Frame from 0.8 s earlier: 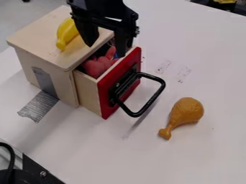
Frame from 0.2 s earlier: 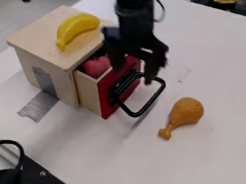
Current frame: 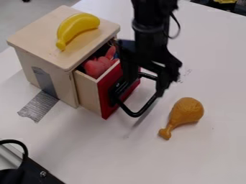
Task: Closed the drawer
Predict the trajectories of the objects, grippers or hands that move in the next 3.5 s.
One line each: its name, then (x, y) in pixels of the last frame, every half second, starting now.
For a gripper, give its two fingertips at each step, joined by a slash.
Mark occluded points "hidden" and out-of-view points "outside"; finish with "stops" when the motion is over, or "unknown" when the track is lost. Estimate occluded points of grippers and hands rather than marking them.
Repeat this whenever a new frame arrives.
wooden drawer with red front and black handle: (108, 78) (108, 78) (109, 79) (96, 72) (91, 69) (89, 67) (86, 66) (84, 65)
black robot gripper: (130, 83)/(159, 97) (136, 103)/(159, 115) (141, 115)/(152, 123) (128, 107)/(136, 112) (122, 104)/(129, 108) (116, 97)/(130, 103) (111, 90)/(131, 99) (105, 82)/(132, 94)

